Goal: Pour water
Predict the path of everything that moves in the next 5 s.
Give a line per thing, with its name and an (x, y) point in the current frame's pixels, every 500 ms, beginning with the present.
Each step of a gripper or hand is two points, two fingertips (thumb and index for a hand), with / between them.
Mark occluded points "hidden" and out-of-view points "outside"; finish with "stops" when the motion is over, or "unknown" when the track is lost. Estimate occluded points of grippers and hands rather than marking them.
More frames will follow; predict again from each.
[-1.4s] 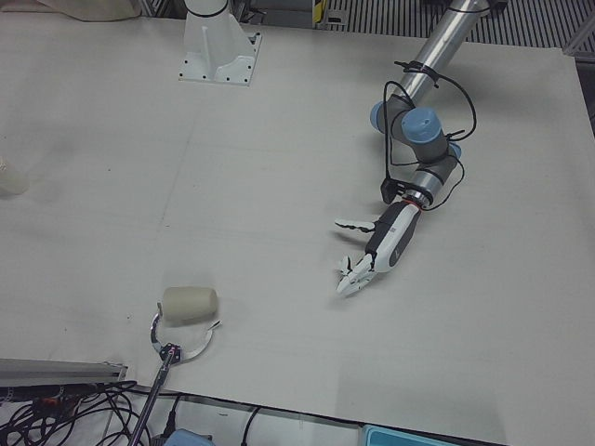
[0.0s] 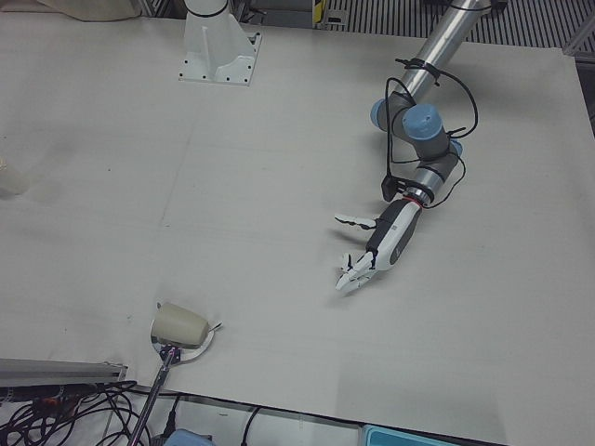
beige cup: (180, 326) (186, 315) (191, 304) (204, 299) (228, 300) (267, 282) (306, 263) (343, 245) stops
metal reacher claw: (159, 304)/(221, 324) (160, 293)/(214, 306) (160, 281)/(207, 288) (176, 280)/(207, 280) (211, 289)/(219, 283) (248, 281)/(264, 279) (286, 273)/(309, 275) (320, 265)/(351, 272) (262, 283)/(303, 295) (204, 301)/(255, 318) (148, 319)/(208, 340)
right robot hand: (337, 216)/(337, 287) (323, 196)/(330, 277) (309, 176)/(322, 267) (306, 165)/(327, 258) (317, 165)/(347, 253) (324, 168)/(349, 258) (330, 172)/(352, 262) (336, 176)/(354, 267) (339, 183)/(358, 266) (343, 189)/(362, 265) (347, 196)/(366, 265)

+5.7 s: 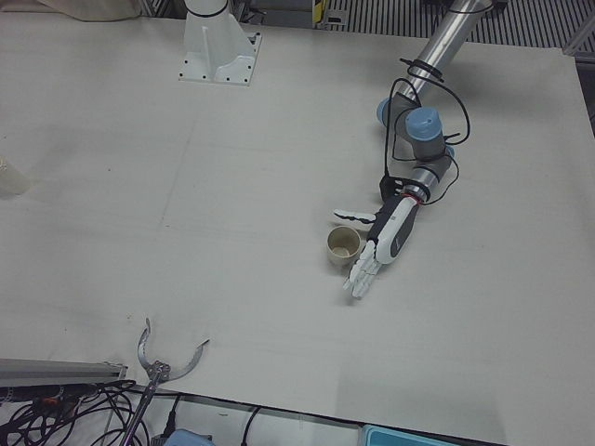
beige cup: (343, 245) (342, 245) (341, 245) (340, 245) (342, 243) (345, 241) (352, 238) (372, 229) (393, 219) (412, 211) (425, 203)
right robot hand: (335, 213)/(351, 282) (331, 217)/(342, 280) (330, 218)/(339, 280) (329, 216)/(338, 282) (329, 218)/(338, 283) (330, 223)/(339, 284) (333, 226)/(344, 284) (351, 218)/(371, 277) (369, 209)/(397, 270) (385, 201)/(421, 263) (397, 195)/(436, 255)

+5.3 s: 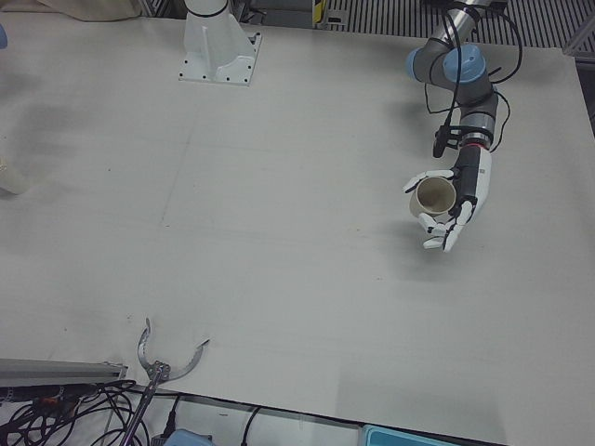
beige cup: (433, 198) (434, 198) (434, 199) (437, 199) (438, 199) (439, 199) (439, 200) (434, 199) (413, 197) (324, 193) (234, 189)
right robot hand: (405, 190)/(446, 250) (406, 191)/(448, 250) (407, 192)/(449, 251) (409, 192)/(451, 250) (410, 192)/(452, 250) (411, 192)/(452, 250) (412, 192)/(452, 251) (407, 191)/(442, 250) (388, 188)/(412, 246) (309, 179)/(303, 239) (230, 170)/(194, 231)
left robot hand: outside outside (8, 146)/(0, 190) (18, 148)/(0, 190) (24, 153)/(1, 187) (24, 158)/(4, 182) (25, 164)/(7, 176) (25, 167)/(8, 173) outside outside outside

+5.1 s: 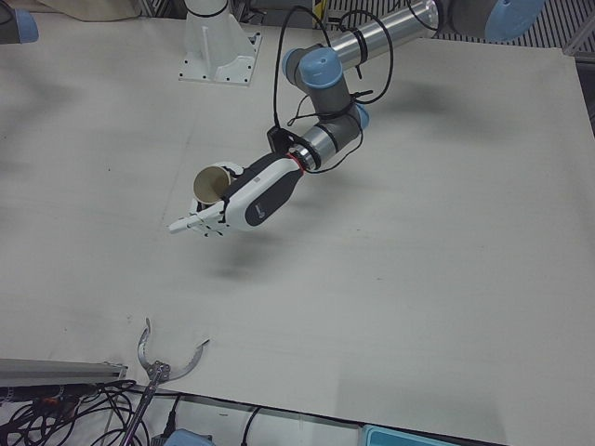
beige cup: (215, 188) (155, 160) (121, 139) (92, 118) (76, 109) (89, 122) (128, 151) (168, 180) (249, 212) (409, 251) (463, 249)
right robot hand: (213, 168)/(171, 230) (155, 143)/(103, 195) (122, 122)/(64, 167) (94, 102)/(32, 141) (79, 95)/(12, 131) (91, 107)/(23, 148) (129, 135)/(70, 184) (168, 162)/(116, 220) (242, 196)/(212, 261) (386, 241)/(402, 312) (439, 242)/(479, 308)
left robot hand: outside outside outside (18, 96)/(0, 98) (11, 76)/(0, 79) (4, 51)/(0, 56) outside outside outside outside outside

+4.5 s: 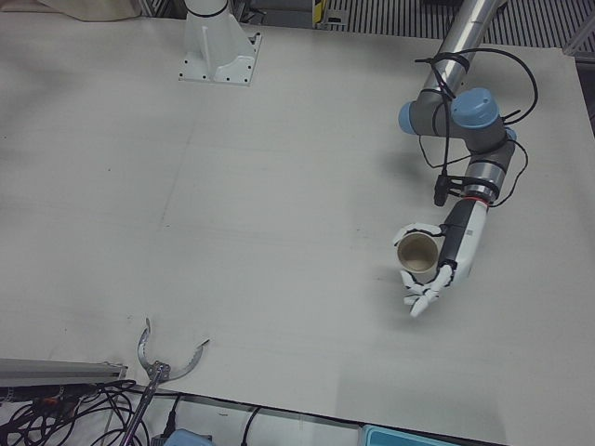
beige cup: (417, 253) (466, 249) (505, 245) (496, 245) (487, 245) (483, 243) (490, 239) (496, 246) (499, 283) (493, 290) (487, 293)
right robot hand: (394, 243)/(413, 315) (441, 241)/(482, 308) (480, 240)/(541, 302) (472, 240)/(532, 299) (463, 240)/(523, 296) (460, 238)/(522, 291) (467, 234)/(534, 284) (474, 230)/(545, 277) (480, 228)/(554, 272) (489, 218)/(566, 262) (499, 207)/(579, 250)

